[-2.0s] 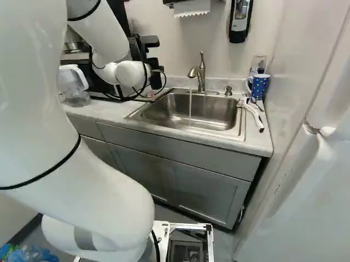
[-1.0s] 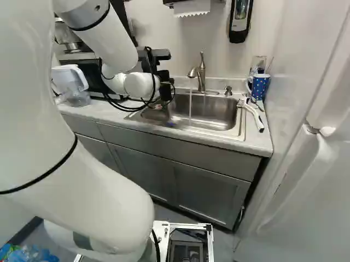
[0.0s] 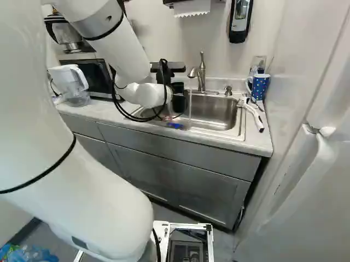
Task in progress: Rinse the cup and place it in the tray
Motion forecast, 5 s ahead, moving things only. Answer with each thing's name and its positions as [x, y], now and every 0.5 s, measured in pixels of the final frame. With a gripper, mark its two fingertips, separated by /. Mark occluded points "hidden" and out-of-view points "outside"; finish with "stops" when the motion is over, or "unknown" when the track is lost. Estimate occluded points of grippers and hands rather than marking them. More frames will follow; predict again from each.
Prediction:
dark plastic cup: [178, 98] [186, 97] [193, 97] [196, 97] [195, 97] [192, 97] stops
black robot gripper: [172, 93]/[185, 93] [179, 93]/[193, 93] [186, 92]/[200, 92] [189, 92]/[203, 92] [188, 92]/[202, 92] [186, 92]/[200, 92] stops

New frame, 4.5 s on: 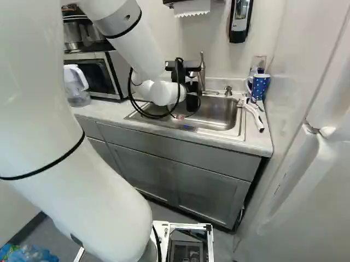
dark plastic cup: [192, 97] [192, 97] [192, 97] [192, 97] [192, 97] [189, 96] [181, 96] [175, 93] [173, 88] [172, 84] [171, 80]
black robot gripper: [185, 92]/[199, 92] [185, 92]/[199, 92] [185, 92]/[199, 92] [185, 92]/[199, 92] [185, 92]/[199, 92] [182, 92]/[196, 92] [174, 92]/[188, 92] [168, 88]/[182, 88] [165, 83]/[180, 83] [165, 79]/[180, 79] [164, 75]/[179, 75]

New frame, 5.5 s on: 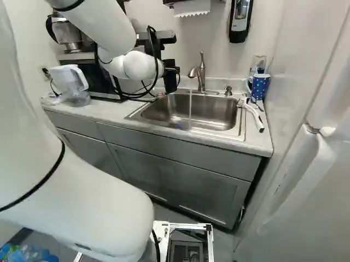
dark plastic cup: [170, 75] [169, 75] [168, 74] [167, 74] [166, 73] [165, 71] [164, 69] [163, 67] stops
black robot gripper: [162, 70]/[177, 70] [162, 69]/[177, 70] [162, 67]/[176, 72] [162, 66]/[175, 74] [163, 64]/[174, 76] [164, 62]/[172, 77] [166, 61]/[169, 77] [167, 60]/[166, 76] stops

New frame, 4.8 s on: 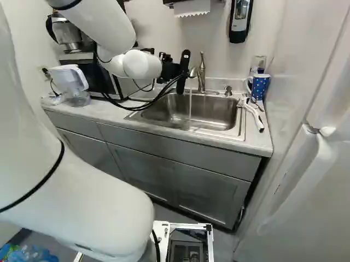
dark plastic cup: [162, 66] [162, 66] [163, 67] [164, 69] [165, 71] [166, 72] [167, 73] [168, 74] [169, 74] [168, 74] [163, 73]
black robot gripper: [168, 59]/[164, 75] [168, 59]/[164, 75] [167, 60]/[165, 76] [166, 61]/[169, 77] [164, 62]/[172, 77] [163, 64]/[174, 76] [163, 66]/[176, 74] [162, 67]/[176, 72] [162, 69]/[177, 70] [160, 69]/[176, 68] [156, 68]/[171, 68]

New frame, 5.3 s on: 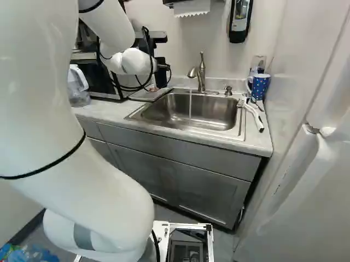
dark plastic cup: [160, 73] [155, 71] [151, 70] [149, 71] [150, 77] [150, 82] stops
black robot gripper: [153, 68]/[167, 67] [148, 67]/[162, 66] [143, 66]/[158, 66] [142, 68]/[156, 67] [143, 73]/[157, 72] [143, 77]/[158, 77] [140, 79]/[161, 78] [138, 77]/[162, 76] [137, 72]/[161, 70] [137, 66]/[161, 65] [140, 60]/[164, 59]

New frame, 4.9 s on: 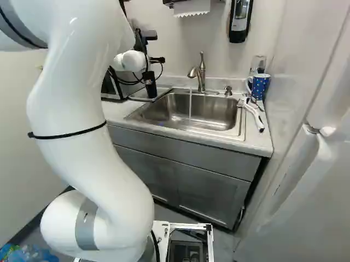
black robot gripper: [138, 61]/[162, 60] [145, 57]/[169, 56] [153, 56]/[177, 56] [160, 53]/[185, 53] [168, 49]/[192, 50] [172, 45]/[196, 46] [178, 43]/[201, 44] [181, 43]/[204, 44] stops

